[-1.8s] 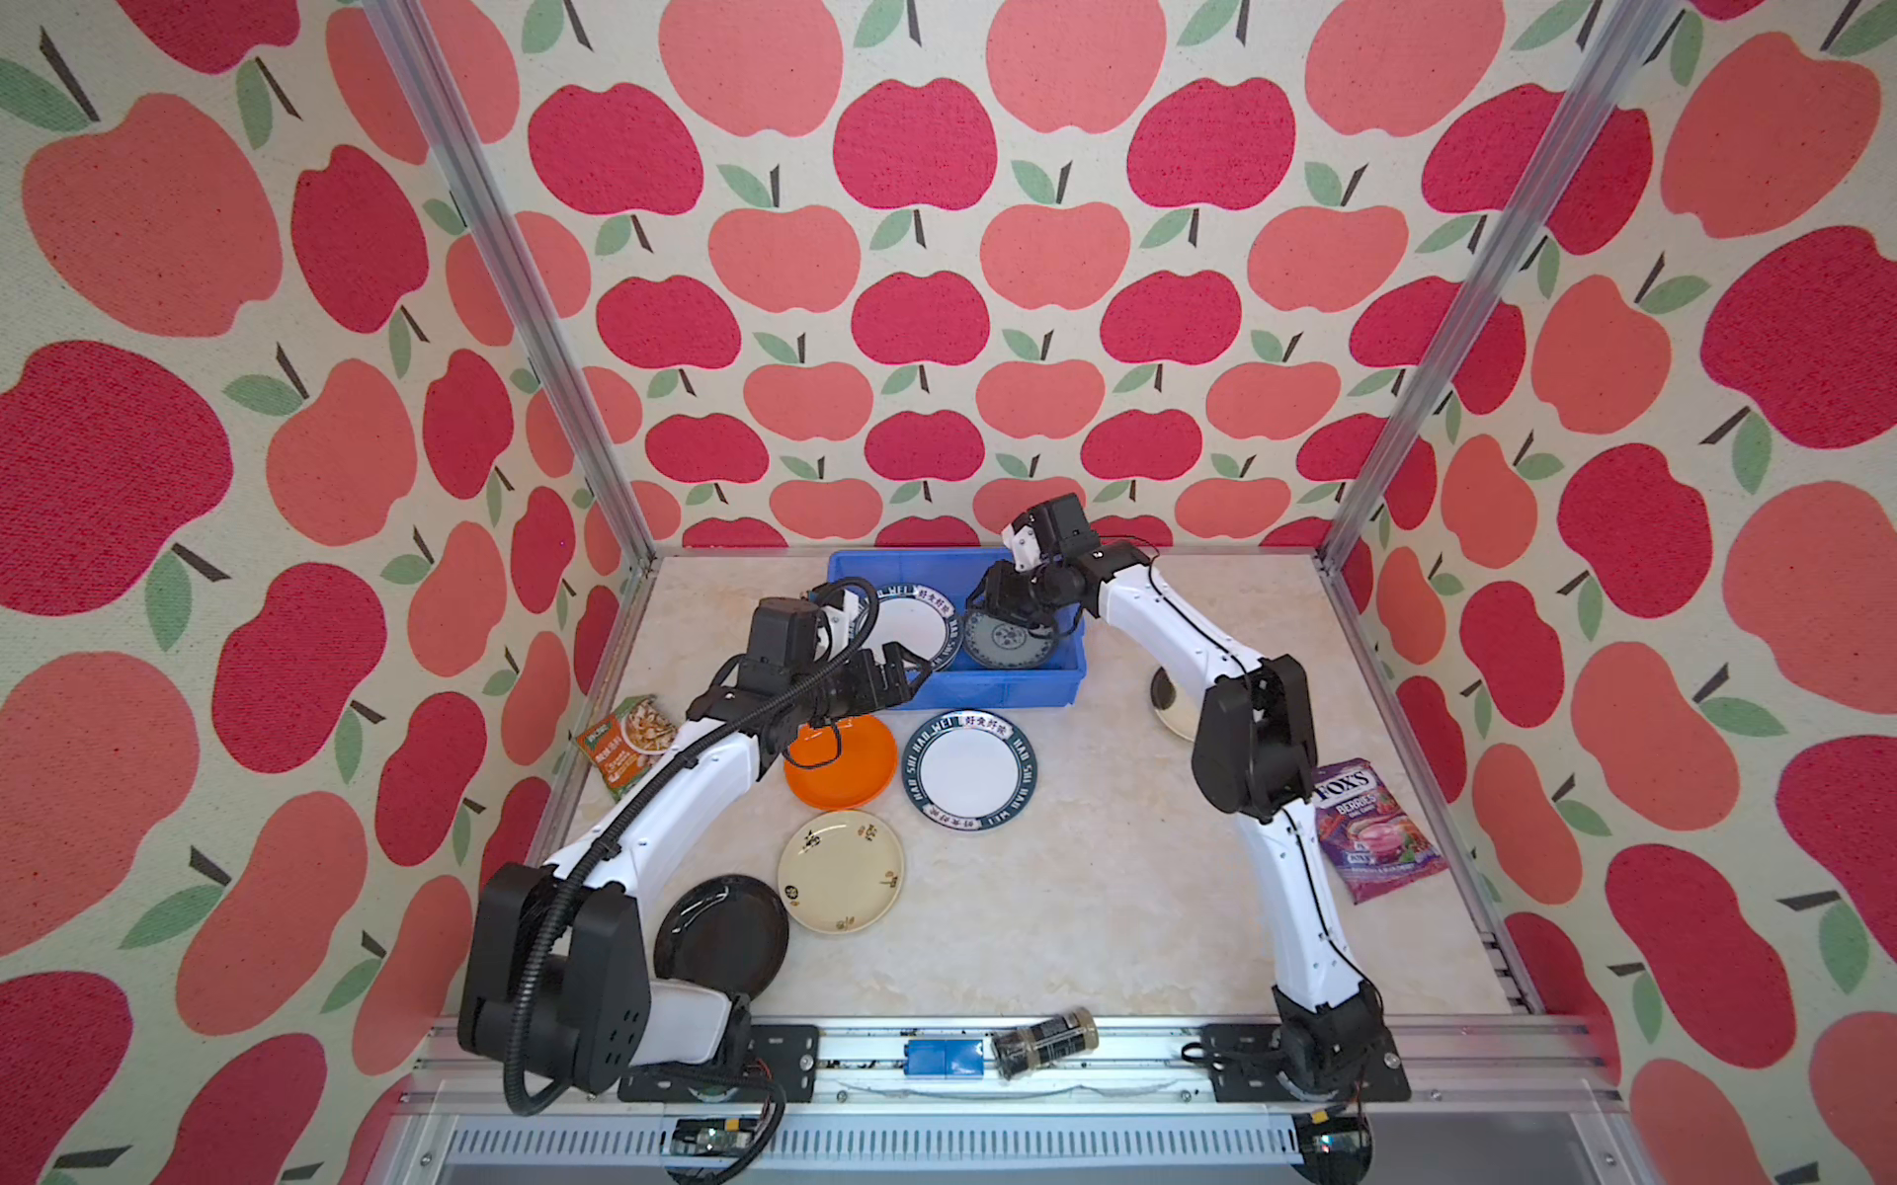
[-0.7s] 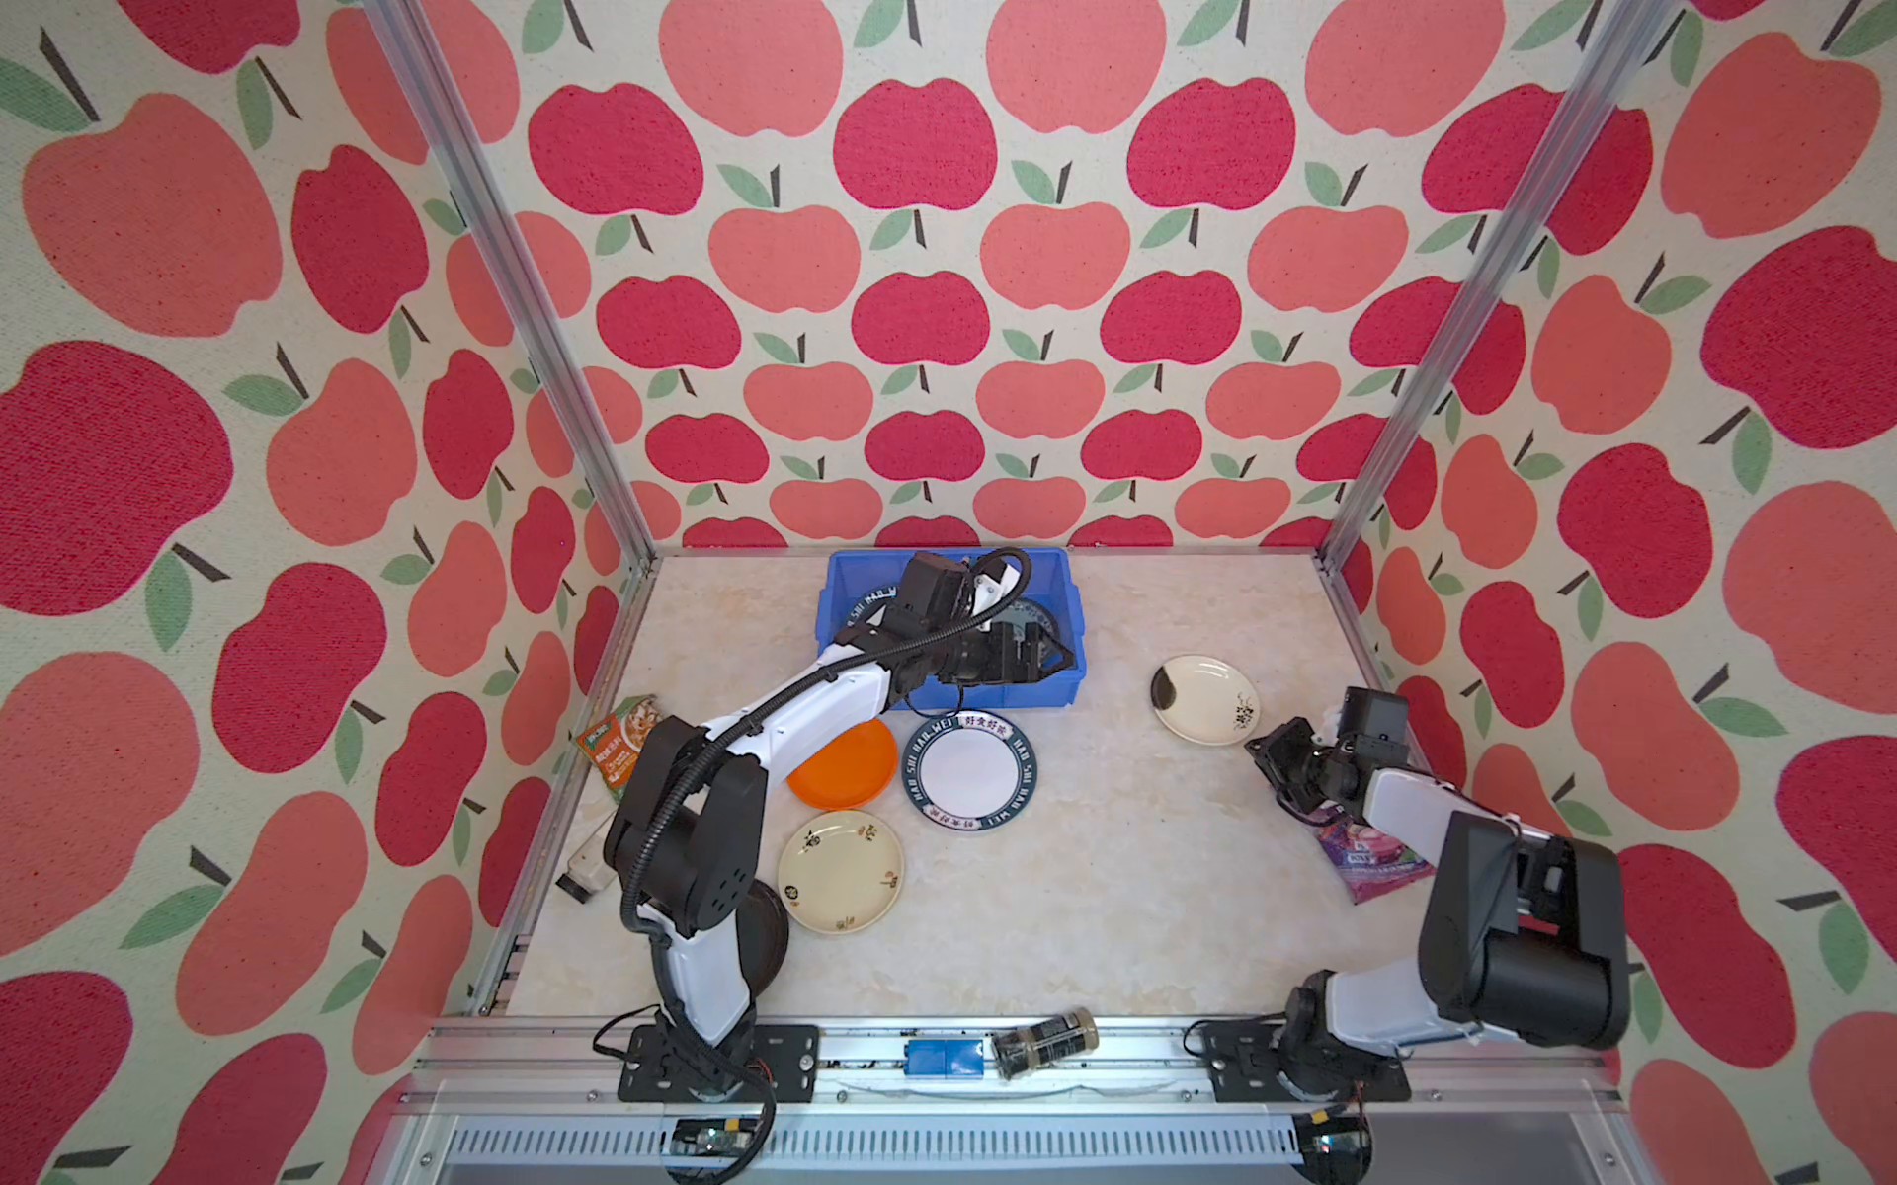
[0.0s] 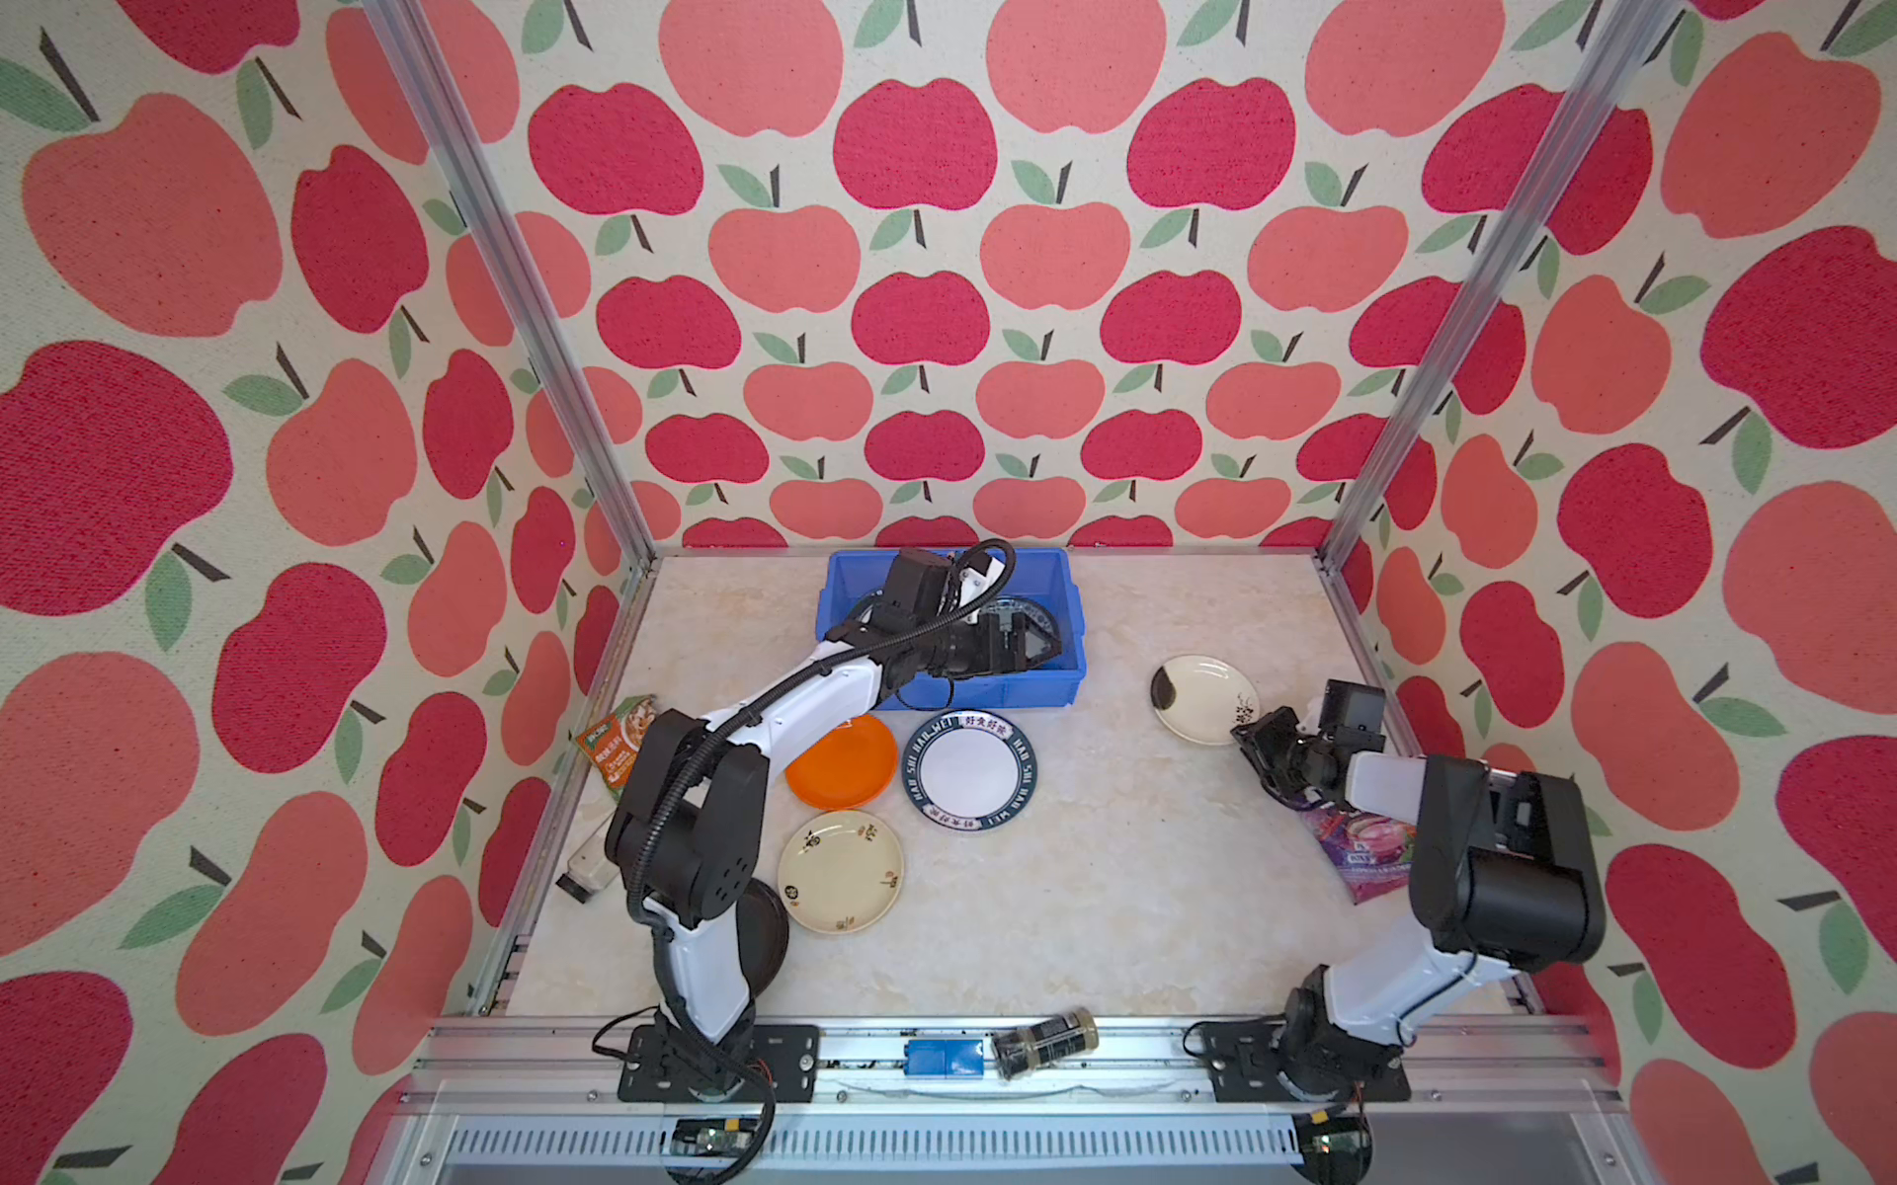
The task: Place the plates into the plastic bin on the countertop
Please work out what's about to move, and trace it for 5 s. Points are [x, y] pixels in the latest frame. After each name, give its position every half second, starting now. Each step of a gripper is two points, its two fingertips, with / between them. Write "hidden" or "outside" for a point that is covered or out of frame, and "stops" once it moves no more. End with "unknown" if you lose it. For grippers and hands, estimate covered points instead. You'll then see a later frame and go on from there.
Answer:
cream plate with dark patch: [1203, 699] [1189, 695] [1145, 637] [1048, 639] [1005, 650] [991, 654] [998, 602] [1002, 609] [1008, 613] stops
left gripper: [1052, 646]/[1026, 613] [1040, 652]/[1013, 622] [1013, 651]/[987, 625] [984, 664]/[964, 641] [966, 667]/[950, 648] [952, 672]/[943, 657] [960, 617]/[954, 605] [966, 622]/[960, 610] [972, 625]/[966, 613] [981, 622]/[975, 607] [1002, 613]/[990, 590]
right gripper: [1233, 726]/[1245, 744] [1220, 722]/[1230, 735] [1184, 656]/[1190, 668] [1093, 646]/[1099, 655] [1049, 649]/[1056, 660] [1035, 652]/[1047, 669] [1092, 616]/[1110, 639] [1113, 619]/[1131, 640] stops

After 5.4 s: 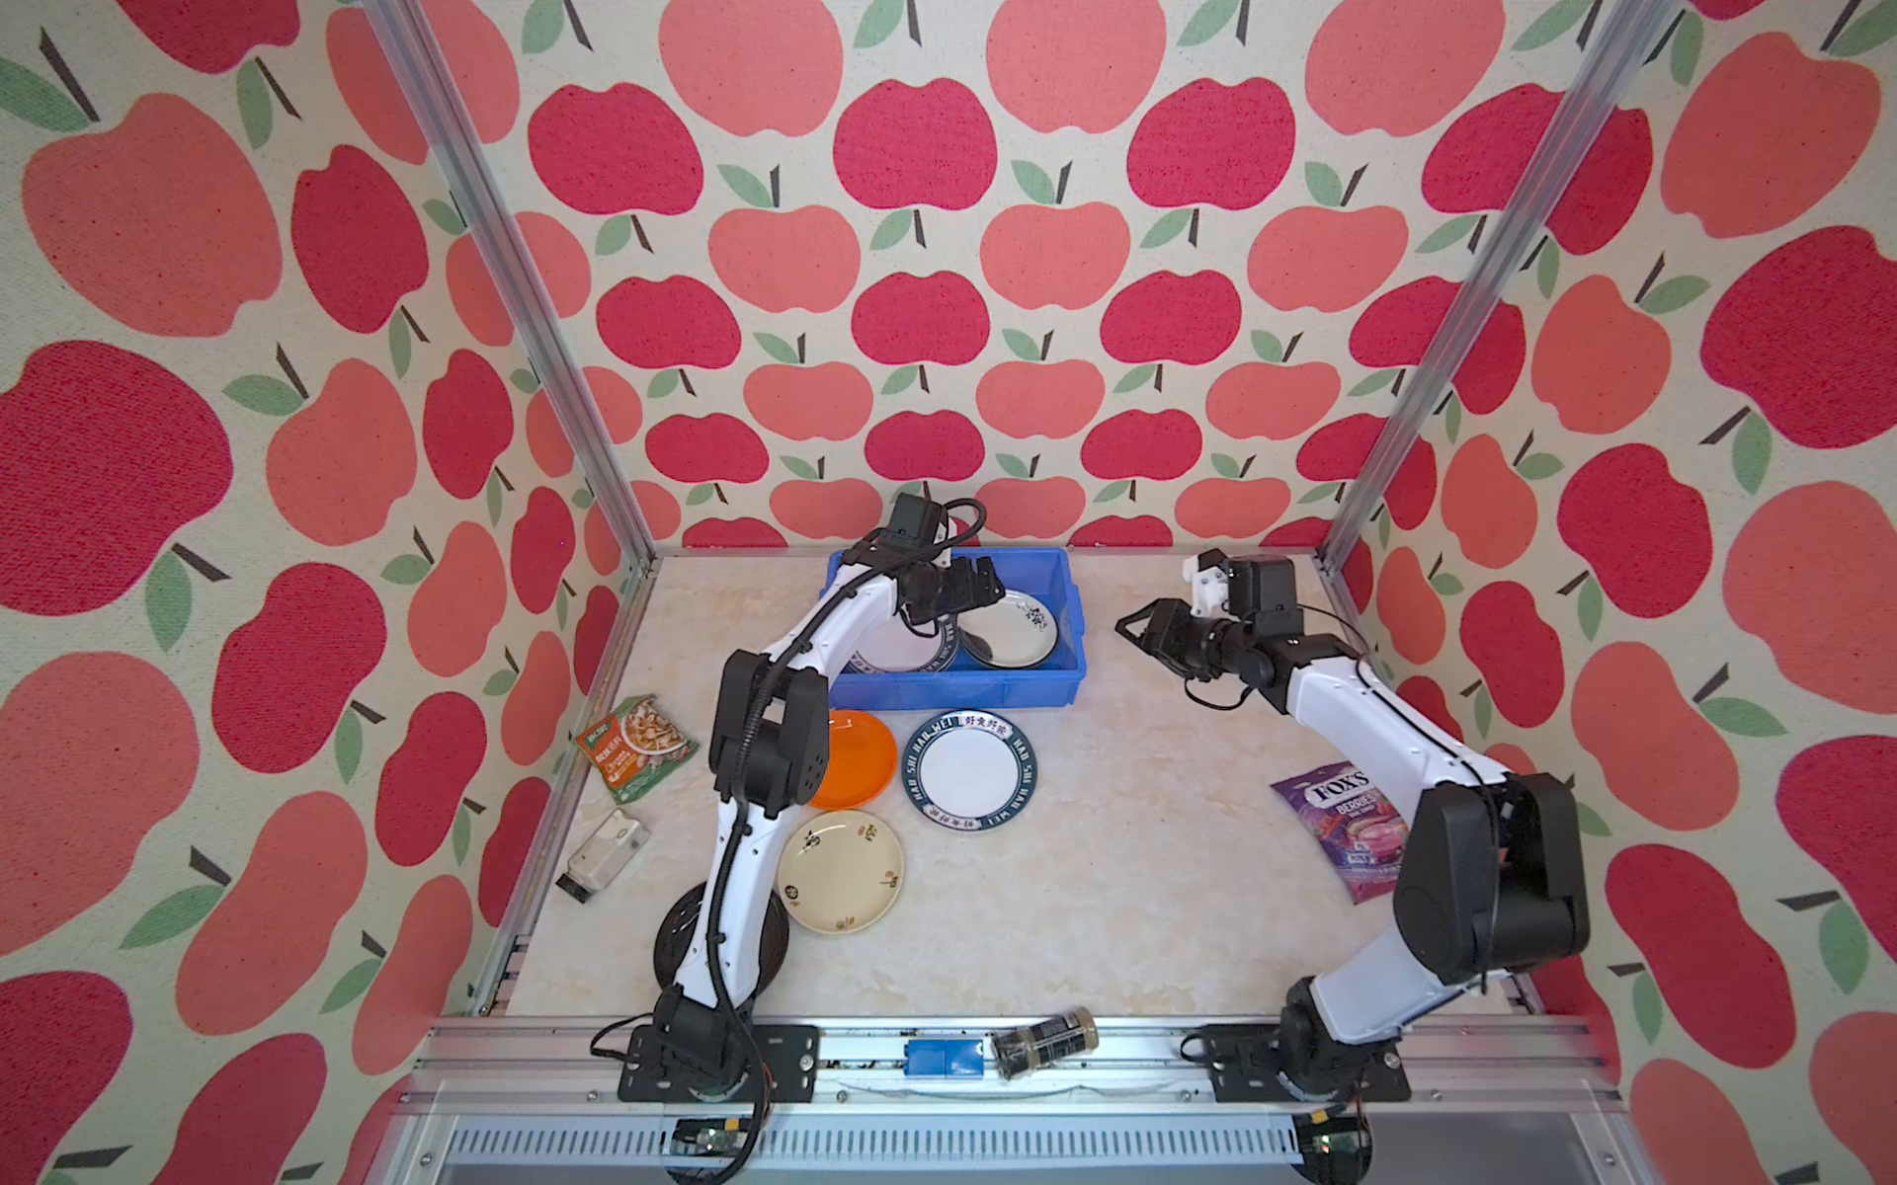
left gripper: [1002, 598]/[987, 563] [1018, 598]/[1003, 565] [1015, 610]/[999, 578] [1004, 626]/[988, 595] [994, 642]/[976, 612] [974, 709]/[965, 677] [958, 754]/[955, 722] [954, 752]/[952, 720] [952, 752]/[949, 720] [938, 742]/[929, 711] [912, 709]/[893, 682]
right gripper: [1114, 622]/[1132, 643] [1110, 622]/[1130, 643] [1097, 630]/[1118, 651] [1081, 640]/[1102, 663] [1065, 651]/[1086, 675] [1050, 728]/[1069, 750] [1035, 781]/[1053, 802] [1022, 776]/[1040, 795] [1022, 773]/[1035, 789] [1025, 775]/[1032, 786] [1060, 752]/[1066, 763]

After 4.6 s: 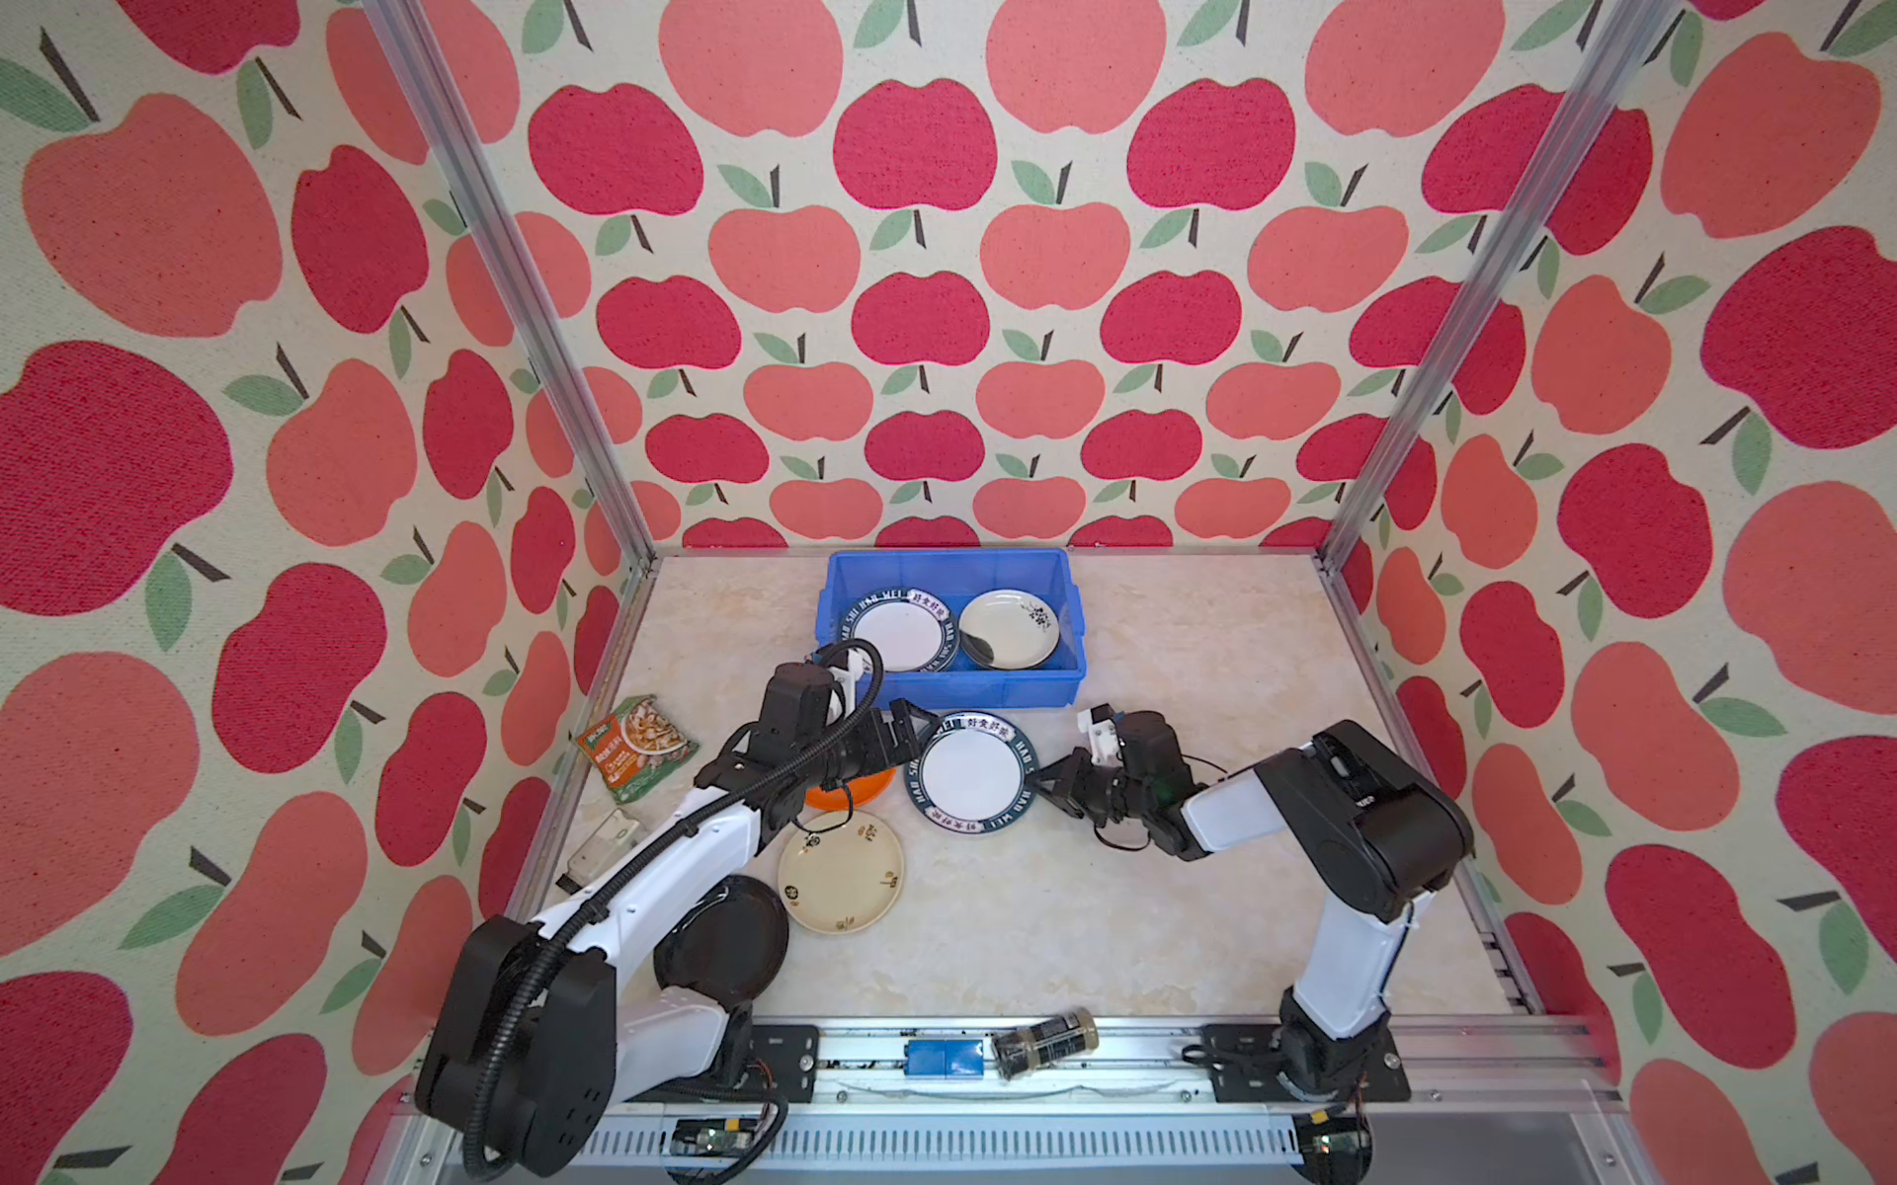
white plate with dark green lettered rim: [972, 773] [1011, 752] [1026, 595] [969, 566] [921, 599] [904, 613] [901, 621] stops
left gripper: [934, 738]/[922, 708] [904, 699]/[883, 672] [886, 687]/[863, 661] stops
right gripper: [1026, 776]/[1031, 785] [1073, 744]/[1079, 755] [1088, 587]/[1094, 598] [1023, 554]/[1029, 566] [968, 585]/[974, 597] [949, 601]/[955, 613] [945, 607]/[952, 619] [945, 607]/[954, 622] stops

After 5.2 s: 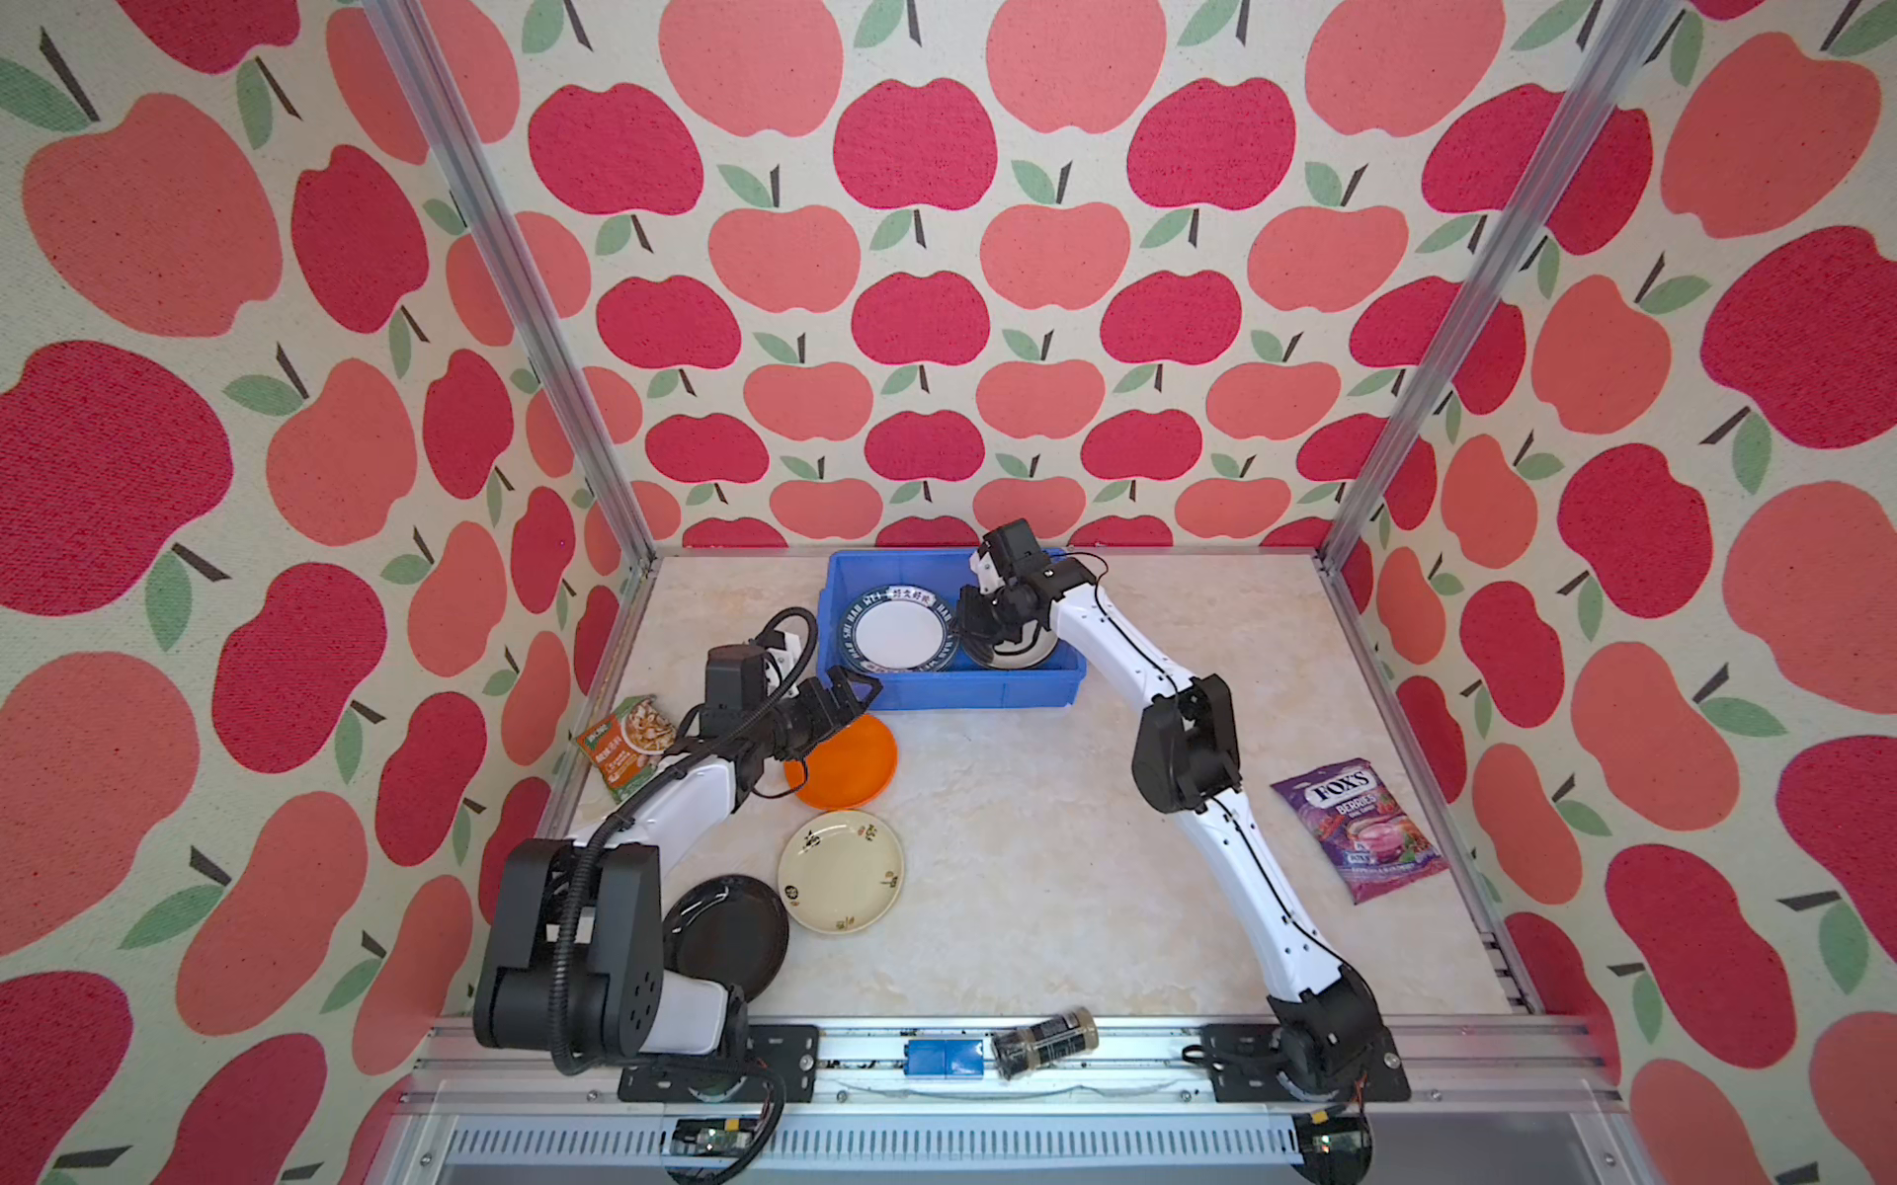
orange plate: [842, 758] [842, 758] [842, 758] [842, 758] [842, 757] [843, 753] [845, 740] [862, 688] [933, 629] [993, 610] [1008, 607]
left gripper: [880, 693]/[857, 670] [824, 702]/[797, 681] [797, 752]/[774, 729] [800, 762]/[780, 740] [802, 766]/[789, 752] [802, 767]/[793, 758] [799, 757]/[791, 748] [809, 700]/[803, 688] [884, 629]/[878, 617] [949, 606]/[944, 594] [969, 601]/[963, 590]
right gripper: [952, 604]/[963, 631] [969, 572]/[984, 592] [981, 619]/[999, 640] [987, 613]/[1005, 634] [989, 613]/[1006, 634] [989, 616]/[1007, 637] [988, 621]/[1006, 642] [996, 614]/[1014, 635] [1020, 604]/[1037, 625] [1056, 592]/[1074, 613] [1061, 592]/[1079, 613]

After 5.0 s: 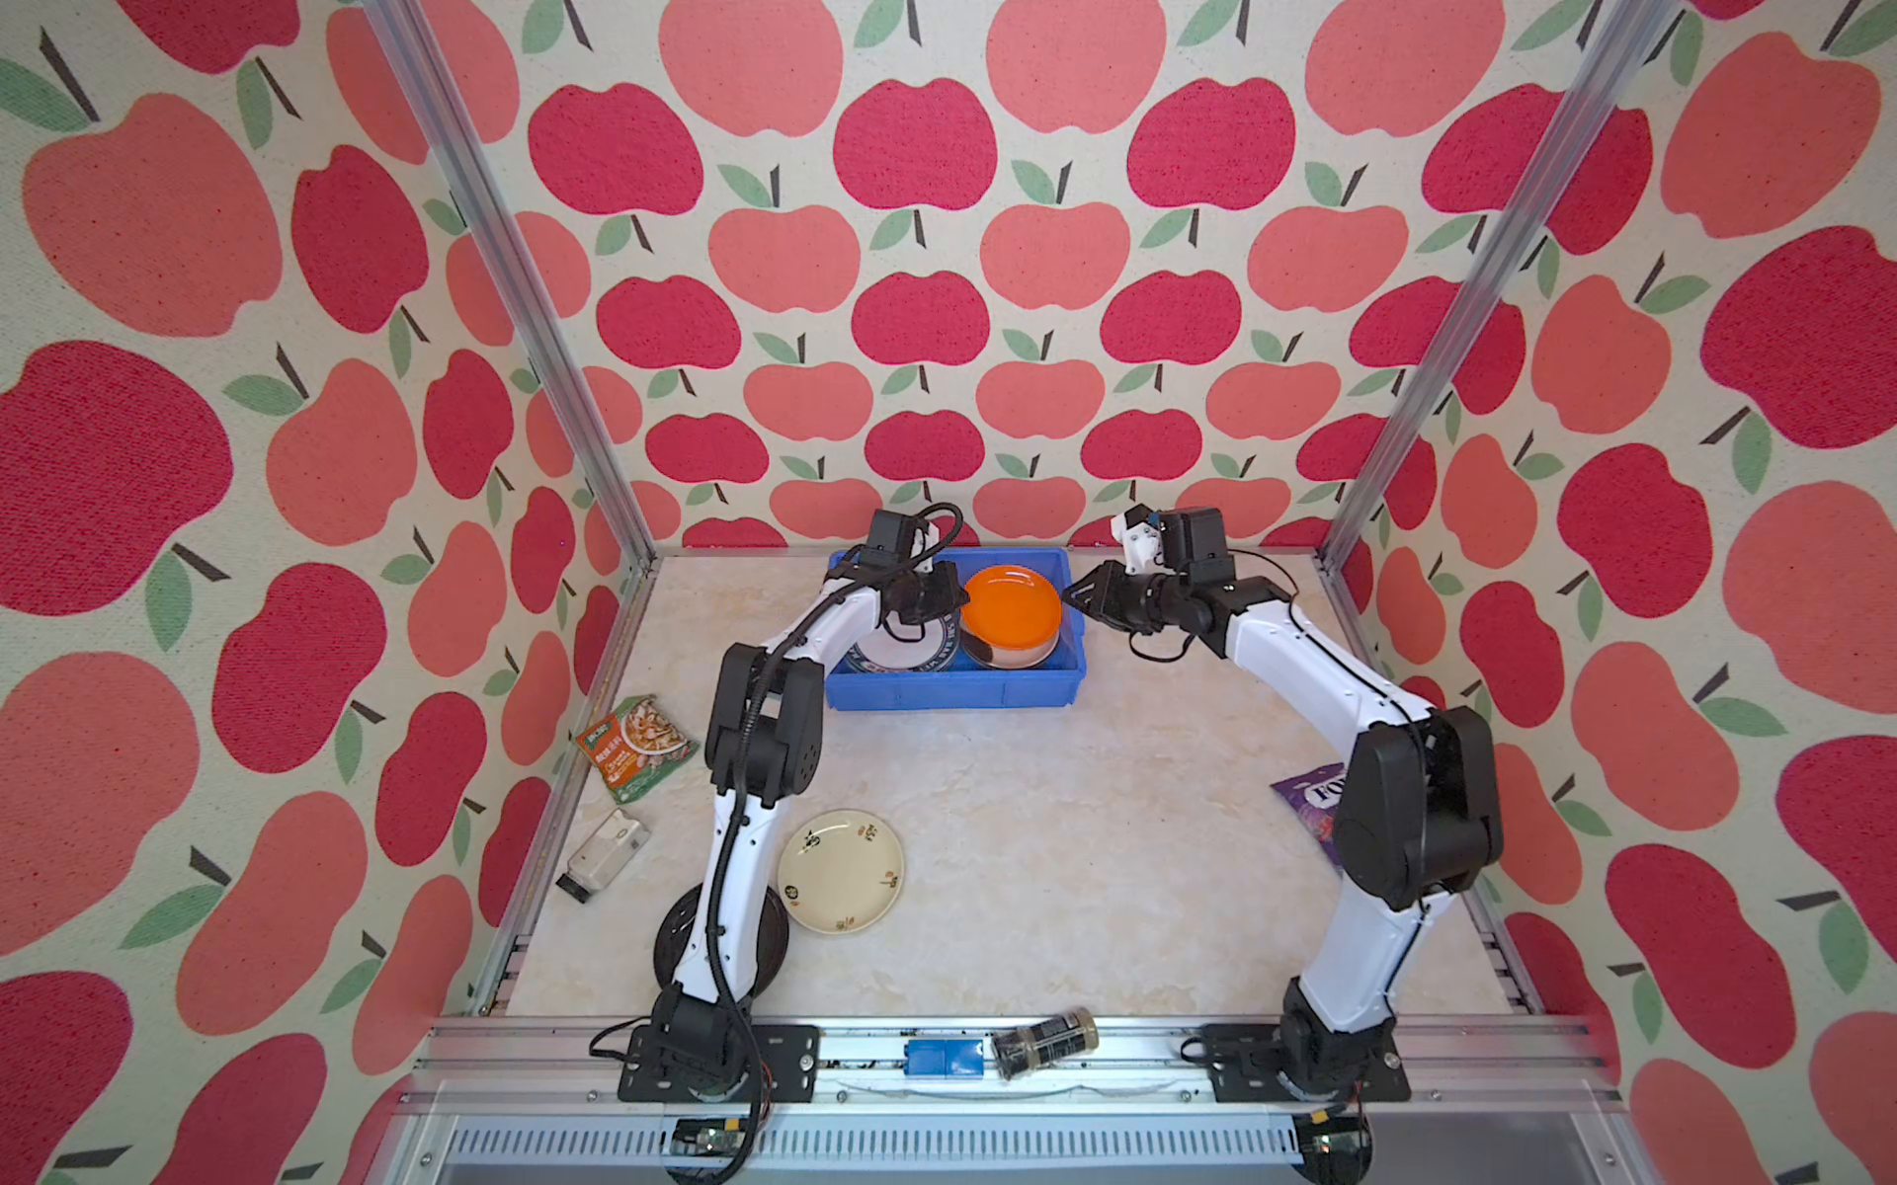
beige plate with small motifs: [842, 871] [842, 871] [842, 871] [842, 871] [842, 871] [842, 871] [842, 871] [841, 871] [839, 871] [864, 859] [920, 812]
left gripper: [969, 601]/[963, 590] [975, 610]/[969, 598] [993, 600]/[984, 574] [1018, 576]/[1009, 547] [987, 669]/[979, 641] [915, 763]/[912, 726] [884, 792]/[878, 754] [878, 786]/[871, 747] [872, 788]/[863, 749] [875, 779]/[864, 741] [887, 756]/[875, 723]
right gripper: [1061, 592]/[1079, 613] [1064, 592]/[1082, 613] [1066, 592]/[1084, 613] [1064, 601]/[1082, 622] [992, 690]/[1016, 717] [937, 767]/[955, 791] [902, 813]/[911, 834] [893, 829]/[902, 848] [887, 843]/[896, 858] [913, 836]/[921, 847] [970, 798]/[976, 807]

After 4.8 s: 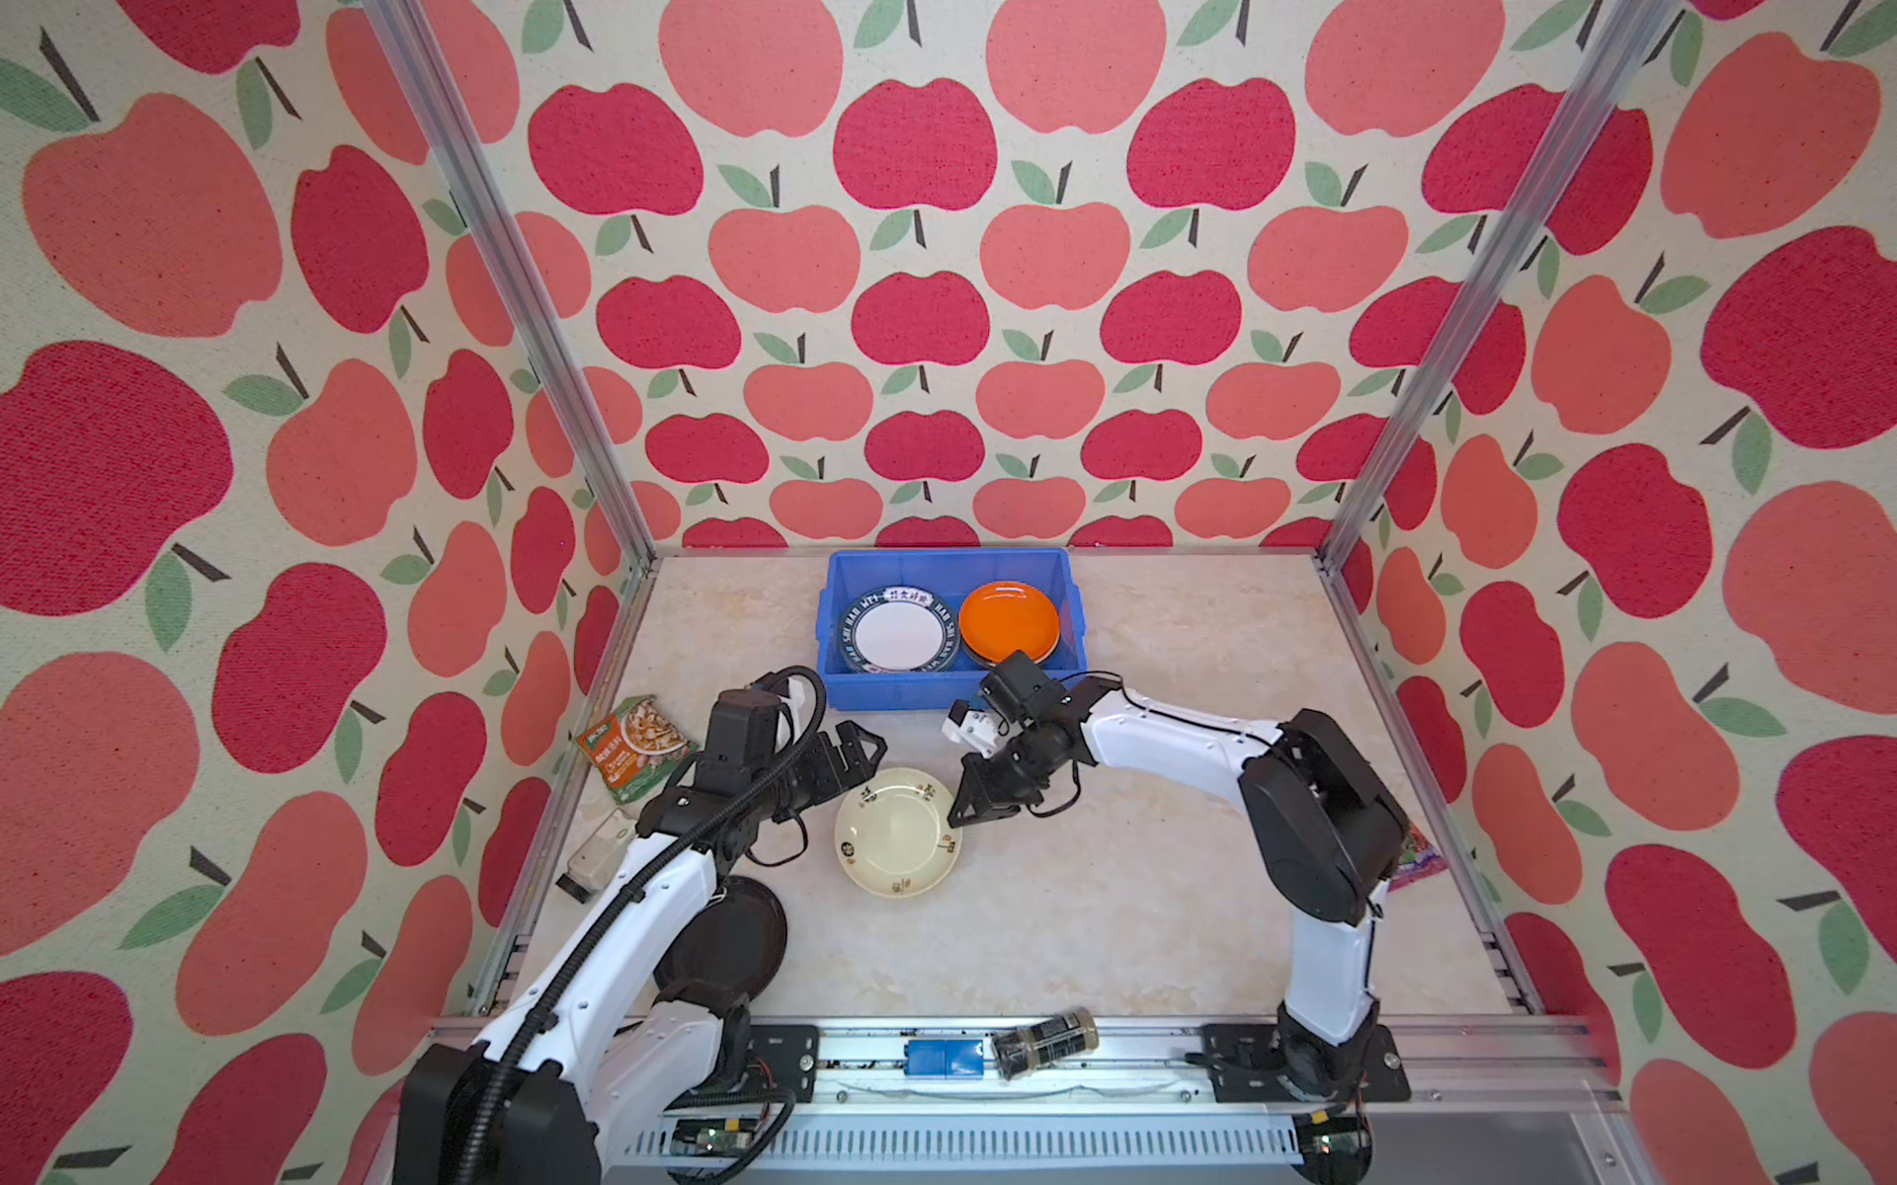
beige plate with small motifs: [898, 832] [952, 781] [955, 752] [952, 742] [957, 693] [980, 617] [998, 606] [1006, 610] stops
left gripper: [880, 764]/[865, 729] [897, 743]/[889, 715] [901, 733]/[897, 709] [901, 730]/[898, 715] [910, 684]/[907, 672] [935, 610]/[929, 598] [959, 600]/[953, 588] [970, 604]/[964, 592] [982, 606]/[974, 591] [1002, 607]/[993, 582] [972, 611]/[963, 583]
right gripper: [948, 815]/[954, 824] [1002, 773]/[1008, 781] [1006, 748]/[1012, 757] [1000, 735]/[1010, 748] [1011, 693]/[1029, 714] [1070, 654]/[1090, 674] [1089, 639]/[1110, 662] [1091, 644]/[1111, 667] [1091, 652]/[1111, 675] [1086, 657]/[1107, 681] [1030, 686]/[1053, 706]

